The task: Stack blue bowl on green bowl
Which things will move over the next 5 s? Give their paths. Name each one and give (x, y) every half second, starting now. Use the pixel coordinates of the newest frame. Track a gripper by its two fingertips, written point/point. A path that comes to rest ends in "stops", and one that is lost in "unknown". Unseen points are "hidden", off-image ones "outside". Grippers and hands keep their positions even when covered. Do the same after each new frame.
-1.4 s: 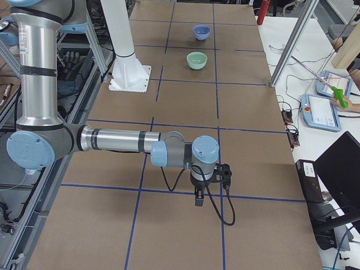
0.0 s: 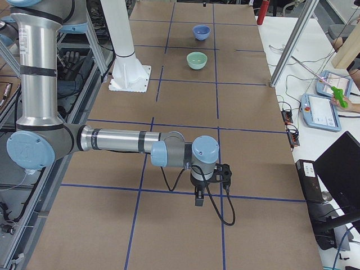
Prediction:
blue bowl: (201, 32) (201, 32) (201, 31) (199, 30) (198, 29) (200, 22) (204, 11) (204, 12) (199, 30) (197, 40) (196, 50)
right gripper: (204, 7)/(204, 4) (203, 20)/(203, 17) (201, 25)/(201, 22) (200, 25)/(200, 22) (199, 25)/(199, 23) outside outside outside (199, 24)/(199, 23) (196, 35)/(196, 34) (195, 45)/(195, 44)

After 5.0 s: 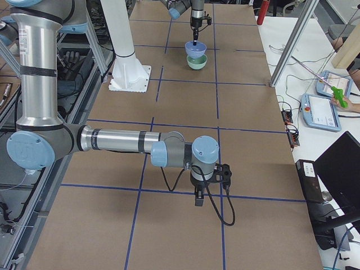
blue bowl: (196, 49) (197, 52) (197, 54) (197, 56) stops
right gripper: (195, 45)/(195, 43) (196, 48)/(196, 46) (196, 48)/(196, 46) (196, 49)/(196, 46) (199, 46)/(199, 42) (204, 39)/(204, 35) outside outside outside outside outside

